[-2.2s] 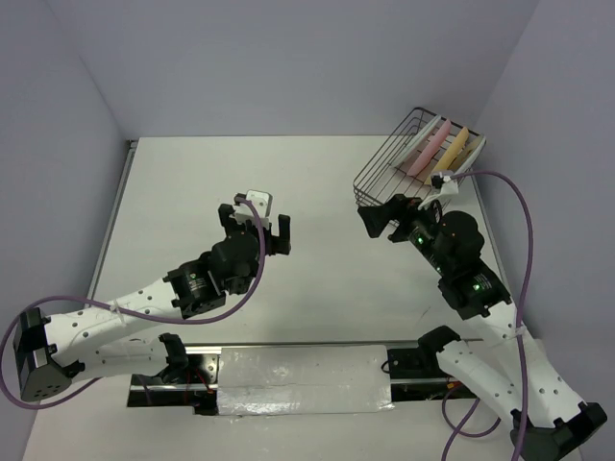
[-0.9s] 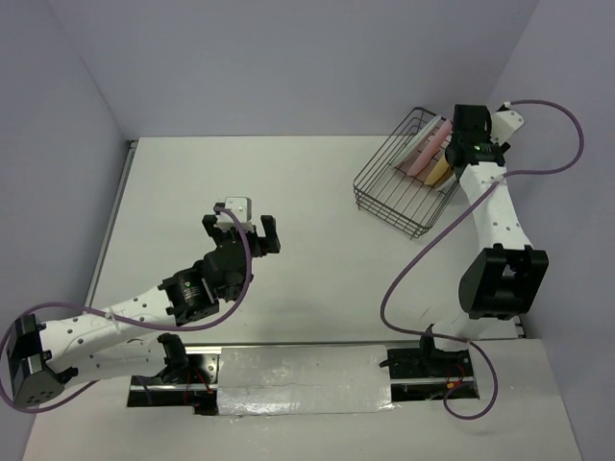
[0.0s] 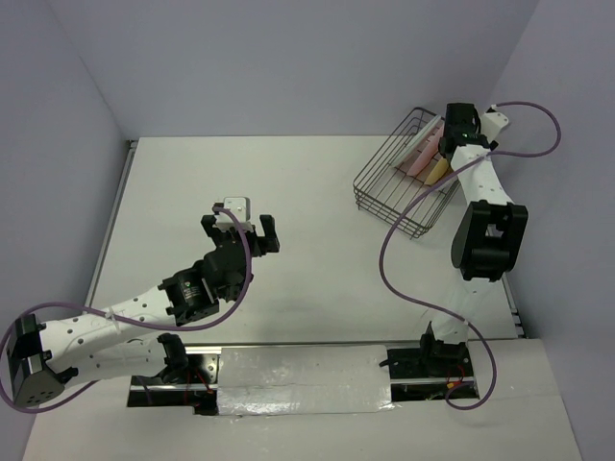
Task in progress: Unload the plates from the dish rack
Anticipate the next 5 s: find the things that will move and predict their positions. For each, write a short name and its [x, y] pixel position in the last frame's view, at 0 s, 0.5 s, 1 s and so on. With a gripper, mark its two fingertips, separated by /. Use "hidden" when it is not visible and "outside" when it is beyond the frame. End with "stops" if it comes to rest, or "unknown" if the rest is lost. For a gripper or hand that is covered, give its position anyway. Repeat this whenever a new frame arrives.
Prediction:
white watermelon-pattern plate: [461, 164] [461, 163] [463, 159] [465, 155] [465, 146] [462, 131] [452, 121] [387, 152] [322, 183] [299, 225] [295, 251]
robot's right gripper: [464, 158]/[475, 168] [468, 159]/[473, 163] [470, 157]/[472, 158] [475, 146]/[477, 148] [478, 140]/[481, 141] [478, 128]/[480, 129] [477, 116]/[479, 118] [435, 115]/[438, 116] [337, 167]/[339, 167] [321, 214]/[322, 214] [320, 241]/[321, 241]

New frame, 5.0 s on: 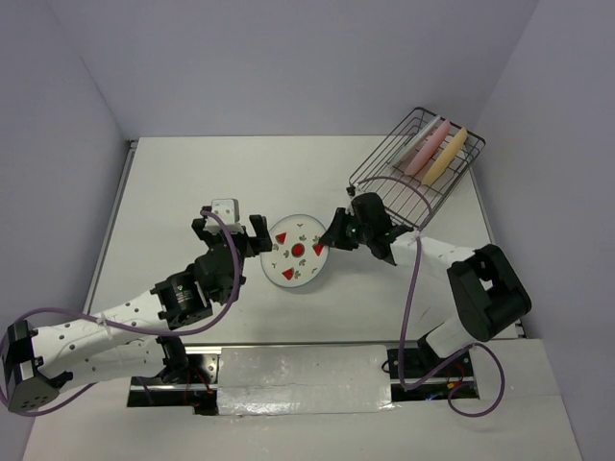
robot's left gripper: [227, 218]/[263, 216] [227, 218]/[263, 216] [230, 219]/[266, 218] [233, 219]/[268, 219] [269, 220]/[302, 230] [295, 224]/[323, 244] [294, 223]/[322, 243] [290, 223]/[319, 241] [287, 222]/[317, 239] stops
robot's right gripper: [320, 241]/[321, 241] [327, 237]/[329, 237] [331, 244]/[341, 246] [332, 239]/[346, 241] [368, 145]/[382, 151] [400, 121]/[412, 128] [411, 131]/[422, 138] [411, 138]/[422, 145] [416, 137]/[422, 142] [421, 141]/[424, 143] [422, 141]/[424, 142]

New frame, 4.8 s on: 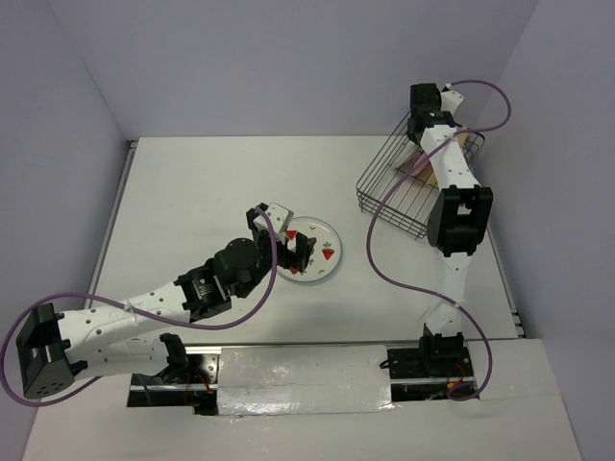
white watermelon-pattern plate: [416, 143] [409, 144] [404, 142] [408, 132] [382, 131] [336, 167] [305, 213] [302, 231] [303, 237] [303, 242] [304, 247]
robot's left gripper: [284, 221]/[314, 237] [284, 221]/[314, 237] [284, 221]/[315, 237] [284, 221]/[315, 237] [283, 221]/[314, 237] [251, 215]/[285, 221] [237, 216]/[272, 217] stops
robot's right gripper: [421, 141]/[424, 142] [417, 138]/[420, 139] [414, 134]/[416, 134] [421, 122]/[423, 123] [423, 103]/[425, 104] [353, 155]/[355, 156] [323, 207]/[324, 207] [323, 226]/[324, 227] [323, 230]/[332, 231] [324, 243]/[339, 243] [326, 245]/[344, 245]

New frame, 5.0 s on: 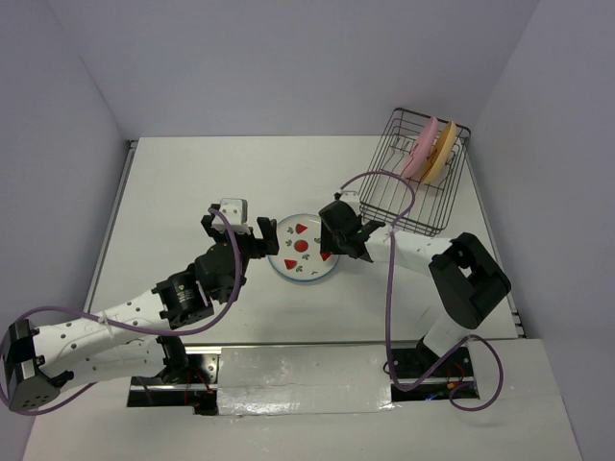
robot's right gripper: [326, 245]/[345, 245] [334, 211]/[353, 213] [421, 136]/[438, 145] [449, 132]/[464, 140] [445, 136]/[460, 142] [443, 147]/[455, 151] [449, 148]/[453, 150] [454, 146]/[455, 146] [454, 140]/[454, 140] stops

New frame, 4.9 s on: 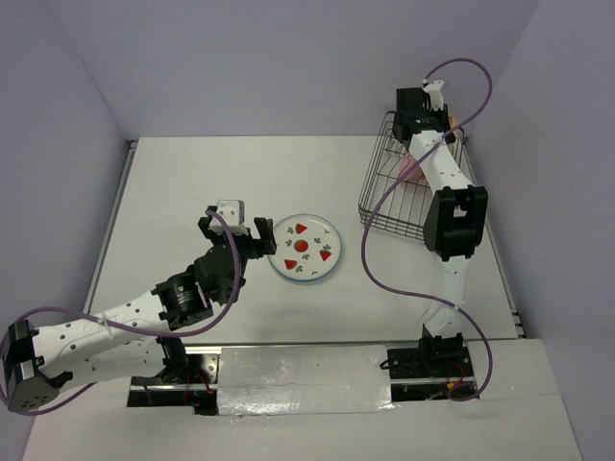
robot's left gripper: [235, 218]/[270, 219] [235, 218]/[270, 219] [236, 218]/[271, 219] [237, 219]/[272, 220] [238, 219]/[273, 220] [241, 220]/[276, 222] [243, 221]/[277, 223] [244, 221]/[278, 224] [308, 203]/[338, 214] [350, 213]/[372, 226] [365, 214]/[366, 215]
robot's right gripper: [454, 138]/[454, 138] [449, 138]/[449, 138] [456, 138]/[456, 138] [451, 139]/[451, 139] [453, 139]/[453, 139] [452, 131]/[452, 131] [457, 135]/[457, 135] [465, 143]/[465, 143] [461, 144]/[461, 144] [463, 150]/[463, 150] [460, 149]/[460, 149]

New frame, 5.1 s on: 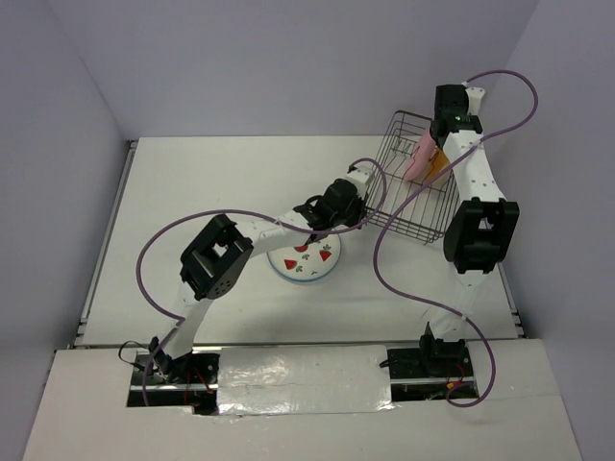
black wire dish rack: [418, 177] [410, 177] [411, 179] [411, 182] [411, 184] [410, 184] [410, 182] [411, 185] [412, 188] stops
yellow plate: [443, 156] [435, 154] [436, 156] [437, 157] [440, 160] [440, 159] [436, 152] [438, 155] [444, 136] [430, 121] [408, 113]
pink plate: [422, 152] [411, 150] [413, 152] [415, 155] [417, 159] [418, 160] [417, 157] [417, 161] [414, 162] stops
robot's left gripper: [364, 213]/[364, 213] [356, 218]/[356, 218] [346, 202]/[355, 205] [362, 158]/[373, 163] [364, 187]/[364, 187] [362, 186]/[362, 186] [363, 186]/[363, 186] [366, 188]/[366, 188] [365, 188]/[365, 188] [366, 193]/[377, 196] [361, 187]/[381, 195]
robot's right gripper: [459, 149]/[459, 149] [457, 142]/[457, 142] [458, 147]/[459, 147] [457, 147]/[458, 147] [457, 149]/[457, 149] [452, 138]/[453, 138] [447, 135]/[448, 135] [445, 137]/[446, 137] [461, 127]/[462, 127] [478, 101]/[478, 101] [468, 98]/[468, 98]

